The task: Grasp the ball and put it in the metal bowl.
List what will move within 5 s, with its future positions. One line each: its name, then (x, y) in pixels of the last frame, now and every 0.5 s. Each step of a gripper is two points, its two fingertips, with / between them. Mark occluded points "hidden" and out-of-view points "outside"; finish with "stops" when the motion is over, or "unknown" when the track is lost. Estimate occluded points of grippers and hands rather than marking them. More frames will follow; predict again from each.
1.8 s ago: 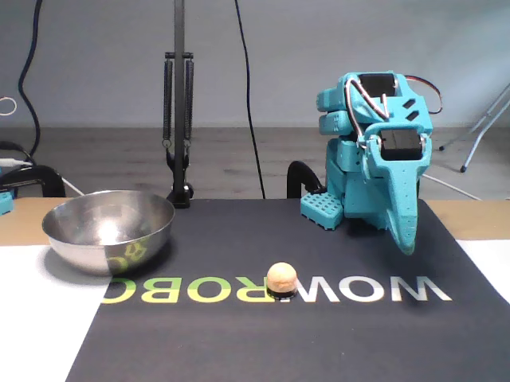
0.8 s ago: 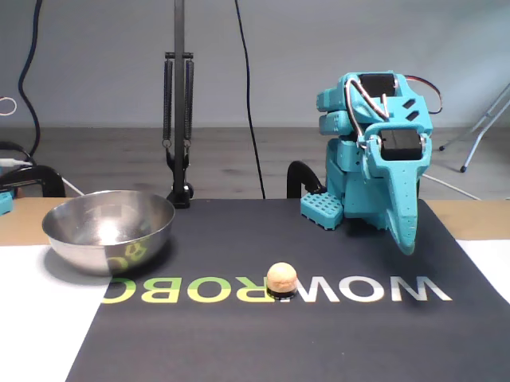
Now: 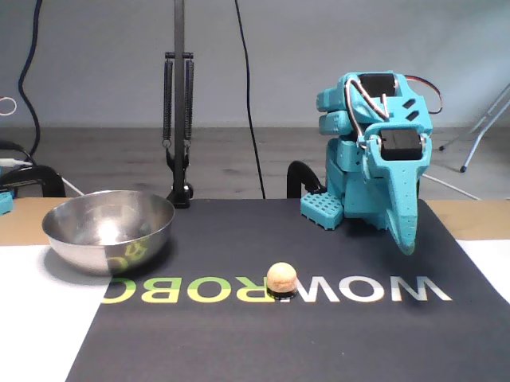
gripper: (407, 248)/(407, 248) (407, 248)/(407, 248) (407, 248)/(407, 248) (407, 248)/(407, 248) (406, 249)/(407, 249) (403, 238)/(403, 238) (397, 178)/(397, 178) (395, 200)/(395, 200) (361, 218)/(361, 218) (338, 227)/(338, 227) (307, 224)/(307, 224)

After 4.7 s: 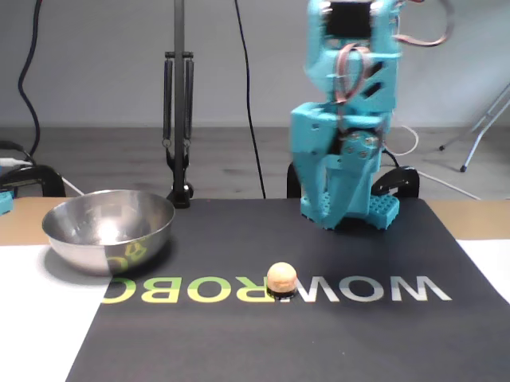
gripper: (325, 226)/(325, 226) (297, 223)/(297, 223) (278, 240)/(278, 240) (276, 241)/(276, 241) (276, 241)/(276, 242) (273, 243)/(299, 251) (272, 243)/(299, 251) (271, 255)/(298, 263) (268, 262)/(296, 271) (272, 263)/(300, 272) (271, 262)/(322, 277)

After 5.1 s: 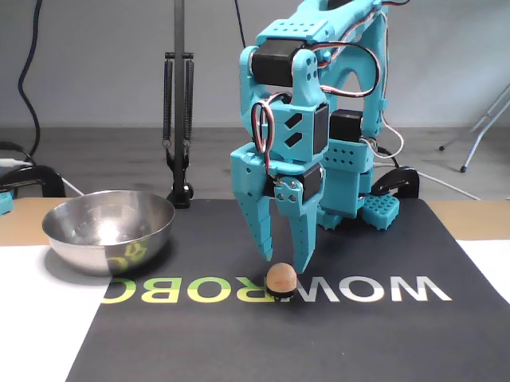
tan ball with black base: (281, 280) (281, 280) (283, 281) (283, 281) (283, 281) (283, 281) (283, 281) (286, 282) (289, 283) stops
gripper: (271, 262)/(324, 278) (278, 263)/(331, 279) (280, 264)/(336, 280) (280, 264)/(336, 280) (280, 264)/(336, 278) (277, 264)/(334, 276) (278, 265)/(336, 276) (280, 273)/(338, 284) (280, 279)/(338, 290) stops

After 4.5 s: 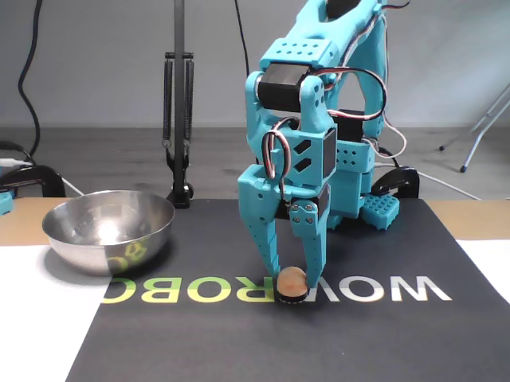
tan ball with black base: (292, 284) (292, 284) (292, 285) (292, 285) (293, 285) (293, 285) (286, 276) (273, 252) (258, 228) (226, 212) (195, 197)
gripper: (280, 279)/(338, 290) (280, 279)/(338, 290) (278, 284)/(336, 296) (279, 285)/(338, 296) (282, 289)/(341, 301) (282, 290)/(334, 300) (276, 291)/(328, 302) (268, 250)/(314, 268) (260, 237)/(281, 262) (228, 224)/(236, 247) (201, 208)/(177, 223)

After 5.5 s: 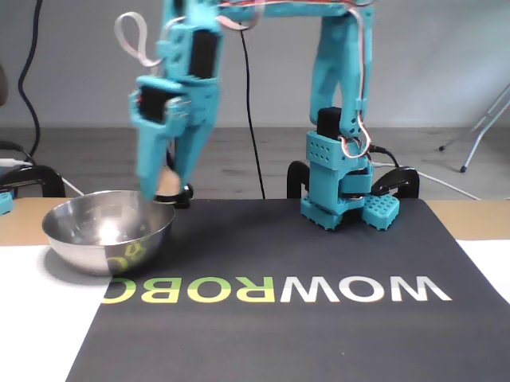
tan ball with black base: (165, 185) (127, 194) (109, 202) (93, 222) (93, 237) (106, 235) (112, 231) stops
gripper: (175, 195)/(135, 202) (132, 203)/(85, 209) (117, 213)/(70, 220) (117, 213)/(63, 220) (117, 211)/(62, 219) (116, 211)/(112, 211) (136, 205)/(136, 205) (216, 188)/(216, 189) (322, 189)/(322, 189) (383, 193)/(382, 193) (401, 190)/(401, 190)

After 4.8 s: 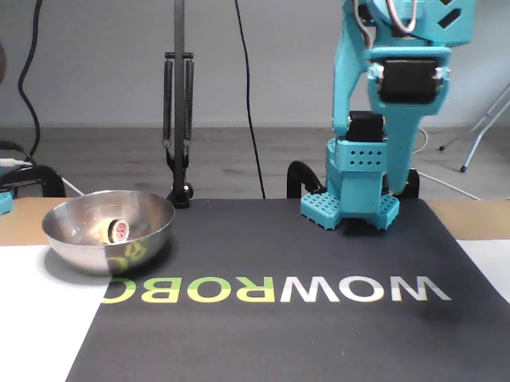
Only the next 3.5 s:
gripper: (396, 192)/(396, 192) (402, 202)/(402, 202) (403, 203)/(403, 203) (400, 220)/(400, 220) (388, 247)/(388, 247) stops

